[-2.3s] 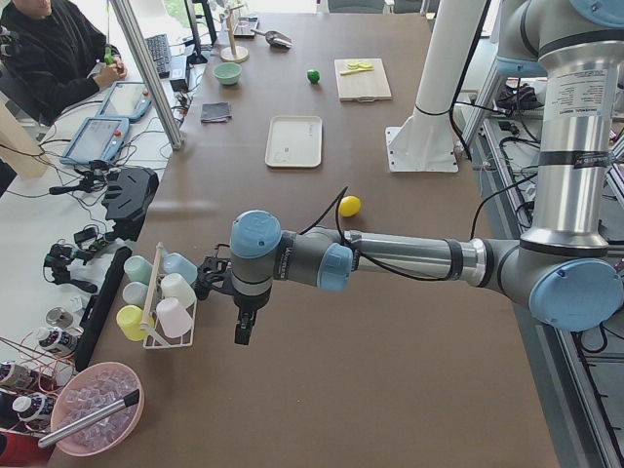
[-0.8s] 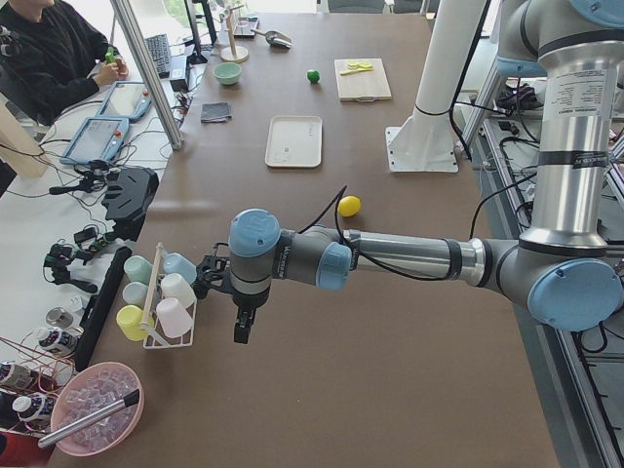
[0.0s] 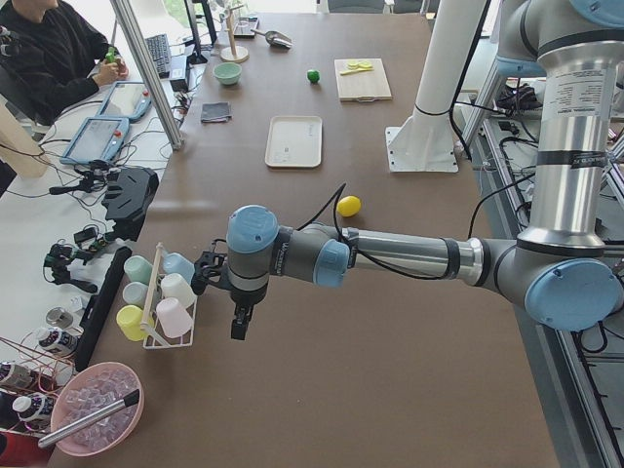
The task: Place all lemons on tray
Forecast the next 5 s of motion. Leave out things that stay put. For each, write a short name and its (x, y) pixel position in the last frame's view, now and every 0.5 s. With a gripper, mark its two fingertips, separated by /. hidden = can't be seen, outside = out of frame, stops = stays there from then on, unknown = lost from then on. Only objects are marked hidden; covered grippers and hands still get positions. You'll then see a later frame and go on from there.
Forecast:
robot's left gripper: (241, 335)/(250, 300) (233, 324)/(244, 290) (220, 313)/(234, 280) (218, 289)/(234, 260) (228, 262)/(236, 232) (240, 253)/(243, 223) (244, 245)/(246, 215) (245, 241)/(247, 211) (246, 237)/(249, 208) (258, 234)/(259, 205) (264, 235)/(264, 206)
robot's right gripper: (317, 5)/outside (316, 5)/outside (311, 3)/outside (309, 6)/outside (308, 7)/(309, 1) (305, 17)/(307, 12) (299, 46)/(305, 38) (299, 67)/(307, 58) (300, 76)/(307, 68) (300, 79)/(307, 70) (305, 85)/(312, 76)

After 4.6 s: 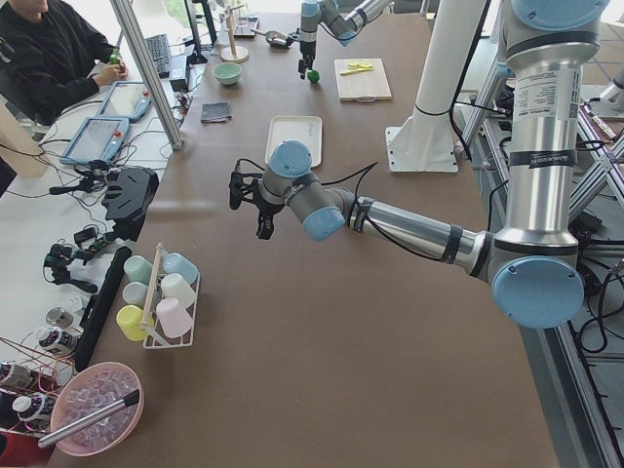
yellow lemon: hidden hidden hidden hidden hidden hidden (349, 206) (349, 206) (349, 205) (347, 199) (345, 193)
green lime: (313, 76) (313, 76) (313, 76) (313, 74) (312, 65) (310, 63) (307, 64) (304, 71) (302, 77) (302, 80) (302, 83)
robot's left gripper: (260, 235)/(260, 205) (265, 234)/(265, 205) (266, 233)/(266, 203) (267, 230)/(267, 200) (273, 225)/(272, 196) (303, 219)/(298, 193) (332, 213)/(324, 190) (348, 208)/(340, 187) (352, 210)/(344, 190) (353, 217)/(345, 198) (349, 204)/(343, 189)
robot's right gripper: (302, 80)/(309, 72) (307, 86)/(313, 77) (312, 85)/(317, 76) (314, 83)/(317, 78) (312, 72)/(316, 68) (309, 68)/(313, 64) (307, 72)/(311, 67) (306, 79)/(308, 75) (304, 86)/(306, 80) stops

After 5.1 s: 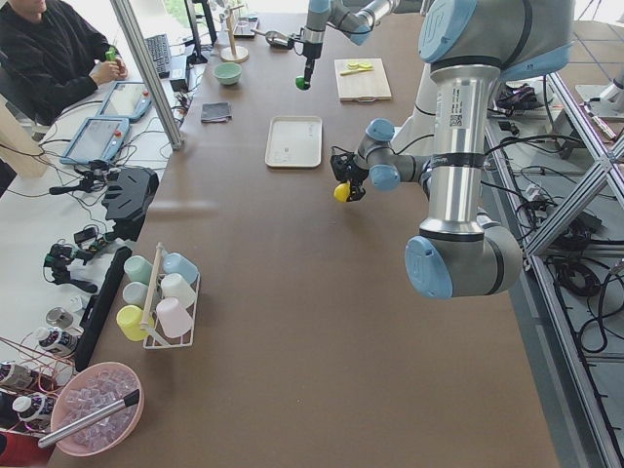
yellow lemon: (345, 192) (326, 170) (306, 148) (296, 141) (290, 142) (289, 148) stops
green lime: (302, 83) (297, 93) (292, 104) hidden hidden hidden hidden hidden (293, 124) stops
robot's left gripper: (348, 201)/(342, 186) (332, 174)/(326, 159) (310, 153)/(305, 139) (294, 150)/(290, 136) (292, 148)/(287, 134) (292, 151)/(286, 132) (270, 157)/(270, 138) (242, 199)/(249, 180) (243, 253)/(252, 232) (244, 301)/(257, 273) (247, 331)/(258, 298)
robot's right gripper: (304, 90)/(306, 85) (301, 96)/(302, 91) (293, 111)/(295, 105) (290, 123)/(292, 116) (294, 128)/(296, 121) (291, 126)/(295, 116) (275, 96)/(278, 87) (274, 71)/(274, 62) (281, 54)/(281, 43) (303, 25)/(300, 15) (319, 16)/(317, 8)

